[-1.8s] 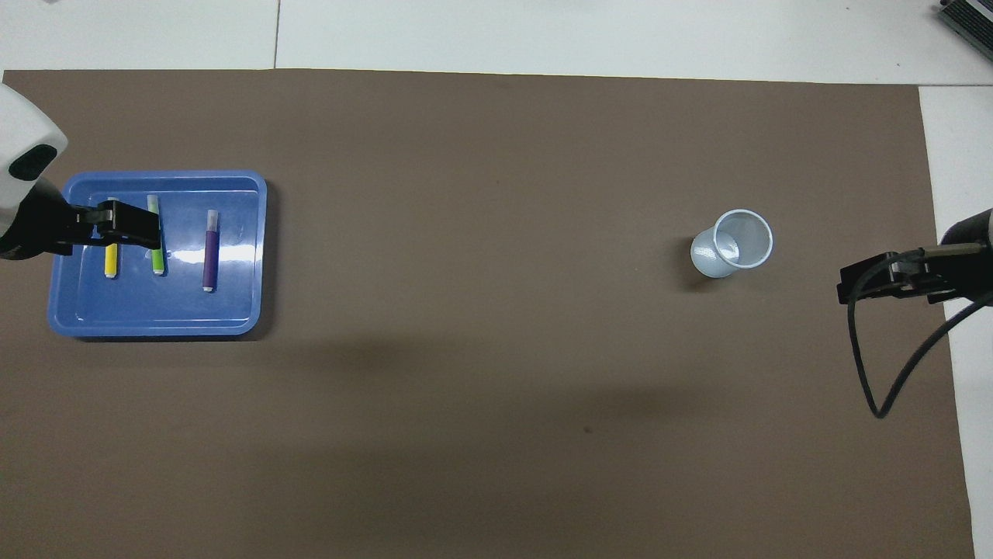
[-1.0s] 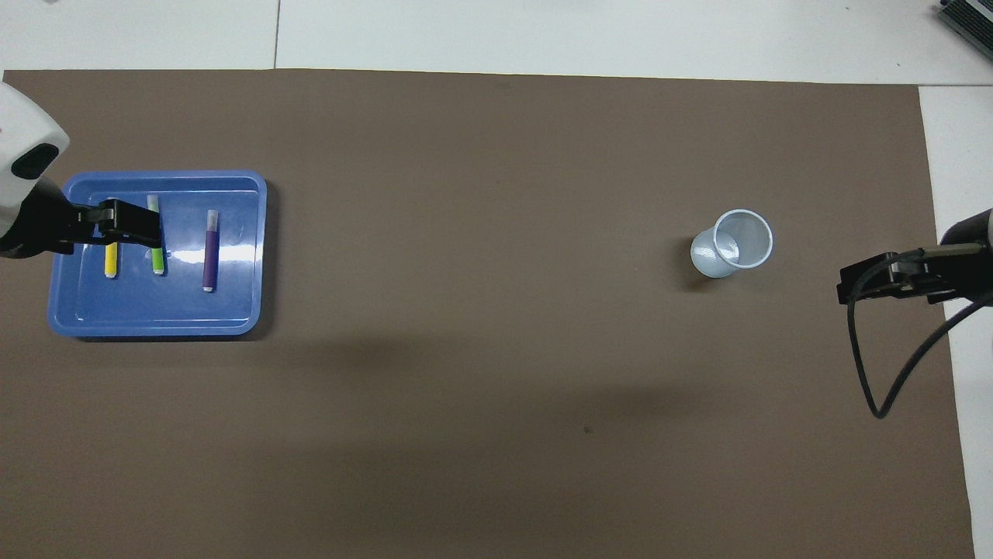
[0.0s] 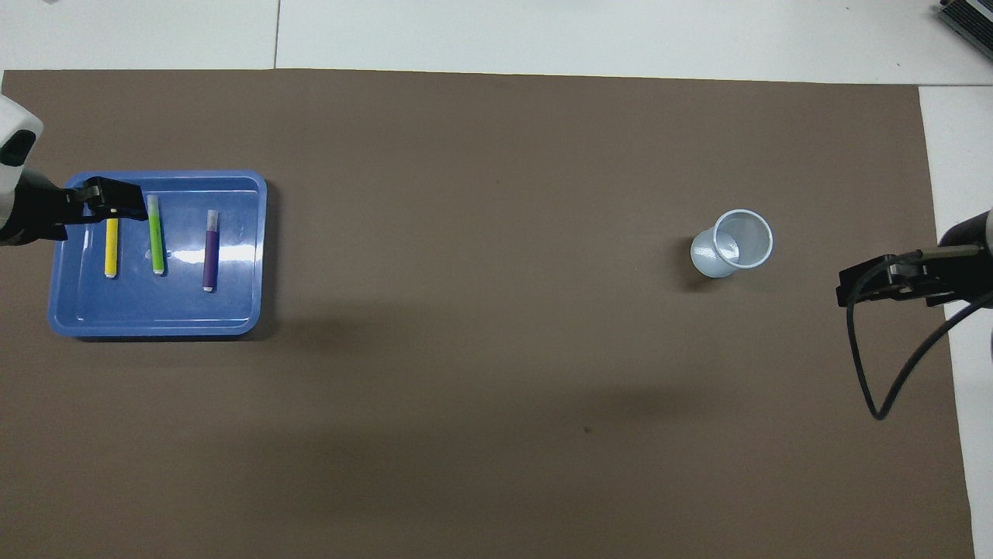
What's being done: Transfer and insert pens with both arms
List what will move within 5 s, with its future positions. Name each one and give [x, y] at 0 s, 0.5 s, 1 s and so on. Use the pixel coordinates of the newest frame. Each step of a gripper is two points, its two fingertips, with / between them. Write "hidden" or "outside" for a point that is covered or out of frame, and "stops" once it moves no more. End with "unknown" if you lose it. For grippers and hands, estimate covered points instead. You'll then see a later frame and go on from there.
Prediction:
purple pen: [211, 250] [211, 250] [211, 250] [211, 250] [211, 250] [211, 250] [210, 250] [203, 247] [188, 233] [195, 215] [274, 210]
robot's left gripper: [138, 211]/[62, 230] [173, 192]/[107, 207] [202, 200]/[142, 208] [217, 207]/[160, 214] [226, 227]/[171, 234] [232, 241]/[183, 247] [219, 244]/[196, 246] [213, 245]/[203, 246] [193, 226]/[183, 228] [196, 198]/[187, 204] [281, 196]/[275, 206]
robot's right gripper: [927, 297]/[844, 296] [927, 298]/[844, 298] [927, 303]/[844, 303] [923, 312]/[840, 311] [922, 315]/[840, 315] [922, 315]/[840, 315] [922, 315]/[840, 315] [923, 316]/[840, 315] [940, 315]/[858, 317] [944, 310]/[864, 324] [884, 313]/[819, 322]

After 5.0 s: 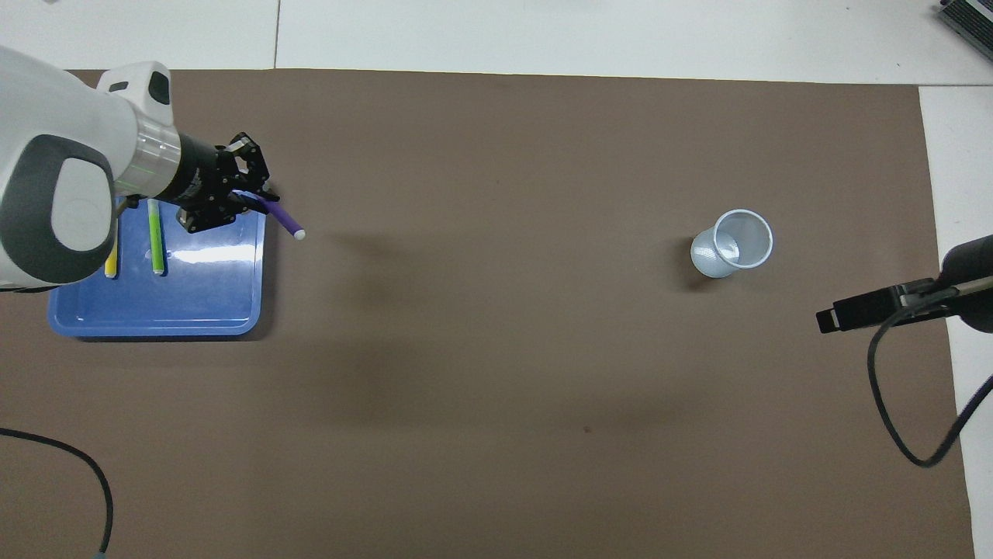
purple pen: [271, 210] [363, 219] [456, 226] [547, 229] [603, 251] [623, 262] [627, 265] [626, 264] [626, 262] [628, 261] [667, 265]
robot's left gripper: [278, 196]/[271, 205] [361, 206]/[356, 217] [448, 216]/[445, 228] [534, 215]/[534, 228] [584, 243]/[585, 256] [606, 257]/[607, 270] [604, 256]/[605, 269] [604, 254]/[604, 267] [604, 252]/[604, 265] [605, 246]/[606, 262] [593, 213]/[596, 287]
robot's right gripper: [886, 313]/[821, 322] [798, 308]/[748, 304] [721, 298]/[676, 293] [674, 277]/[627, 275] [669, 267]/[623, 265] [657, 262]/[617, 264] [651, 263]/[626, 264] [649, 264]/[631, 264] [645, 263]/[635, 263] [647, 262]/[636, 262] [685, 267]/[675, 268]

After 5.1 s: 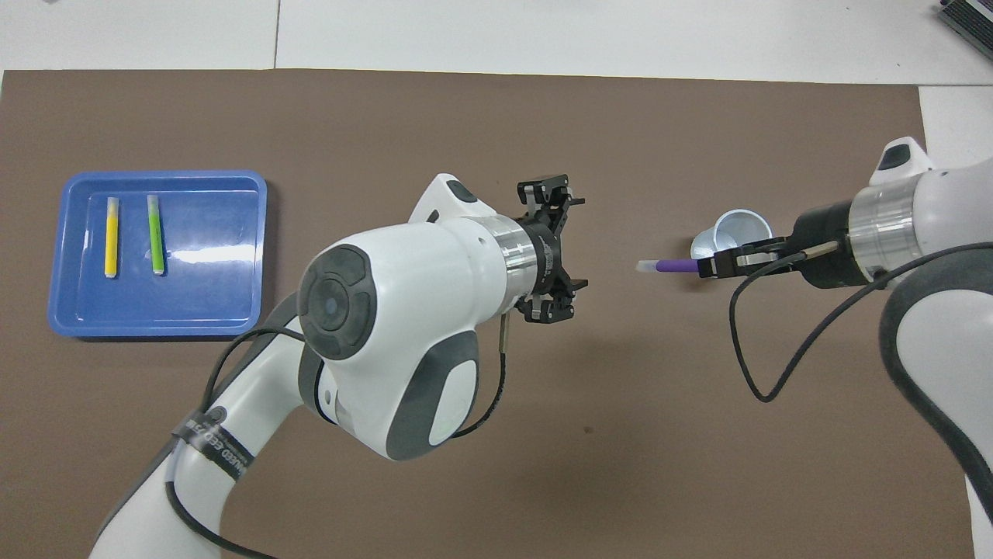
purple pen: [678, 266] [759, 257] [774, 237] [761, 228] [747, 243] [729, 251] [718, 252] stops
robot's left gripper: [578, 202]/[582, 277] [481, 125]/[498, 202] [419, 78]/[434, 162] [295, 80]/[287, 158] [217, 119]/[180, 177] [178, 174]/[123, 199] [152, 198]/[99, 206] [162, 217]/[116, 222] [169, 230]/[128, 234] [172, 234]/[135, 238] [162, 234]/[153, 235]
robot's right gripper: [710, 266]/[700, 268] [790, 256]/[778, 259] [797, 234]/[785, 237] [784, 223]/[765, 227] [824, 219]/[761, 234] [910, 240]/[835, 253] [890, 262]/[813, 268] [879, 263]/[802, 268] [879, 263]/[802, 269] [878, 264]/[801, 270] [874, 270]/[799, 276]

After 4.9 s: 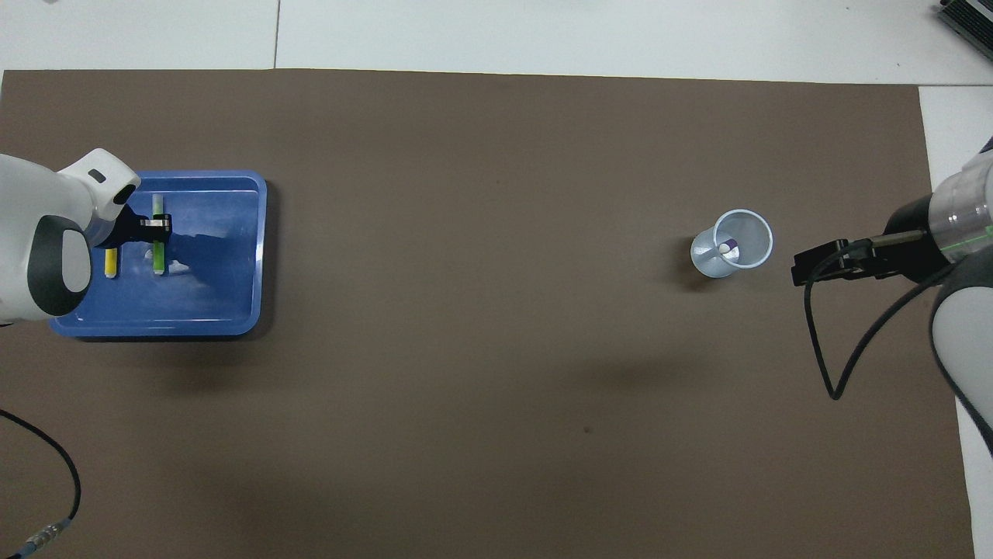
green pen: [158, 234] [153, 233] [151, 224] [167, 221] [249, 223] [363, 224] [464, 214] [533, 203] [574, 226] [591, 234] [595, 236]
robot's left gripper: [163, 234]/[152, 235] [161, 235]/[151, 236] [155, 223]/[145, 225] [168, 218]/[159, 223] [243, 207]/[236, 216] [368, 230]/[362, 240] [458, 202]/[457, 215] [523, 194]/[524, 207] [564, 217]/[566, 230] [576, 227]/[577, 239] [580, 226]/[581, 239]
robot's right gripper: [874, 270]/[799, 276] [878, 271]/[802, 276] [875, 271]/[799, 277] [874, 272]/[799, 278] [853, 273]/[782, 278] [779, 249]/[722, 236] [686, 247]/[643, 229] [643, 238]/[596, 225] [623, 239]/[577, 230] [615, 238]/[584, 233] [614, 240]/[593, 238]

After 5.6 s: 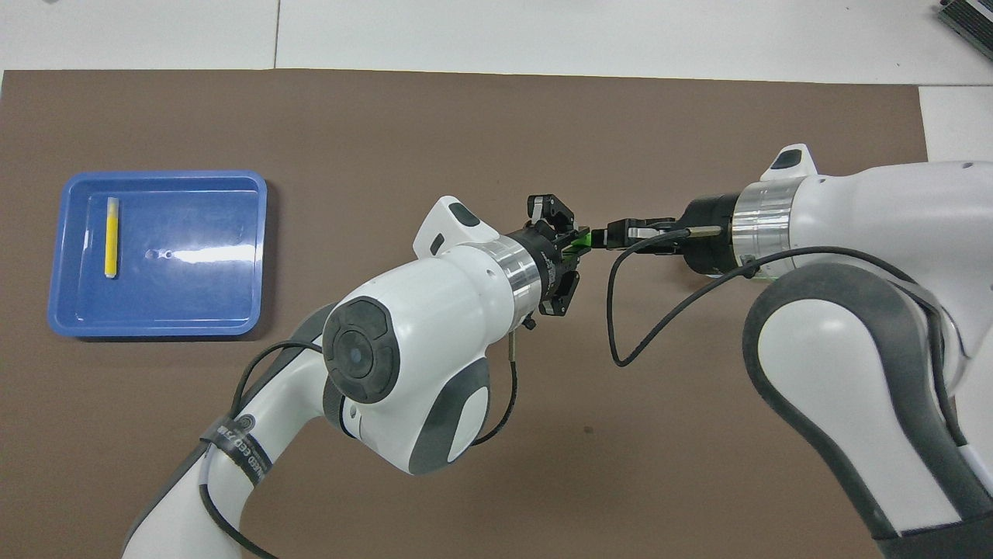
green pen: [599, 238] [599, 239] [584, 245] [659, 241] [740, 238] [766, 238] [746, 242] stops
robot's left gripper: [582, 229]/[583, 241] [582, 227]/[583, 242] [548, 207]/[553, 282] [493, 227]/[470, 298] [396, 228]/[352, 283] [263, 202]/[221, 255] [195, 190]/[158, 248] [144, 176]/[102, 232] [126, 168]/[73, 209] [114, 192]/[49, 204] [126, 210]/[67, 217]
robot's right gripper: [608, 240]/[596, 239] [608, 240]/[597, 239] [616, 245]/[605, 245] [693, 237]/[680, 238] [769, 233]/[755, 236] [787, 230]/[775, 233] [788, 220]/[757, 228] [841, 223]/[775, 239] [882, 245]/[807, 255] [872, 247]/[798, 255] [872, 248]/[797, 256]

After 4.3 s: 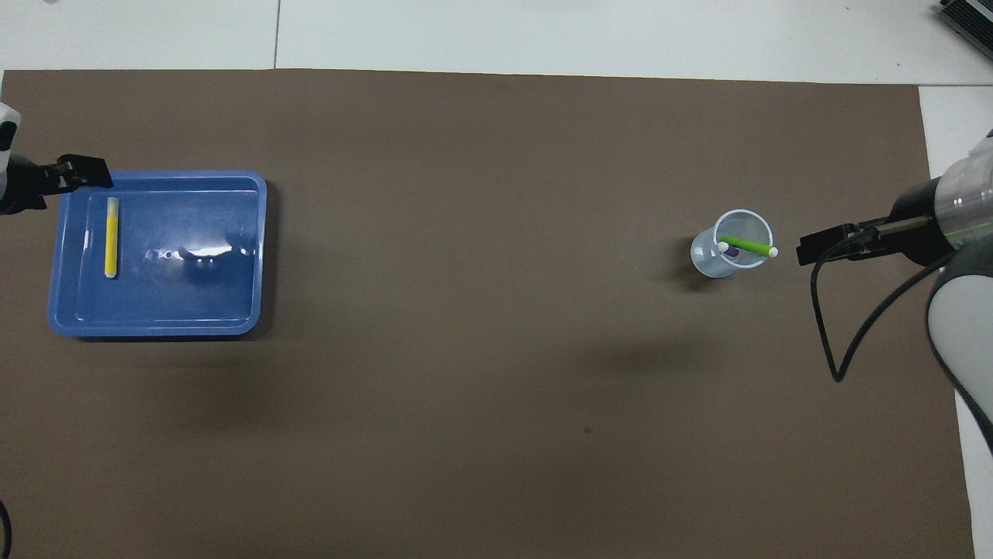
yellow pen: [112, 238] [112, 238] [112, 238] [112, 238] [113, 238] [116, 237] [124, 234] [137, 205] [203, 185] [303, 187] [419, 200]
robot's left gripper: [103, 179]/[40, 199] [123, 205]/[61, 211] [133, 223]/[75, 230] [144, 236]/[88, 243] [142, 238]/[99, 243] [126, 240]/[111, 242] [126, 239]/[115, 241] [137, 201]/[128, 206] [203, 174]/[196, 184] [307, 176]/[304, 189] [420, 193]/[420, 206]
robot's right gripper: [878, 246]/[804, 255] [872, 248]/[797, 255] [871, 248]/[797, 256] [879, 249]/[804, 256] [887, 249]/[811, 259] [882, 264]/[808, 275] [884, 269]/[809, 281] [896, 271]/[822, 279] [893, 273]/[820, 281] [870, 278]/[801, 284] [828, 279]/[767, 285]

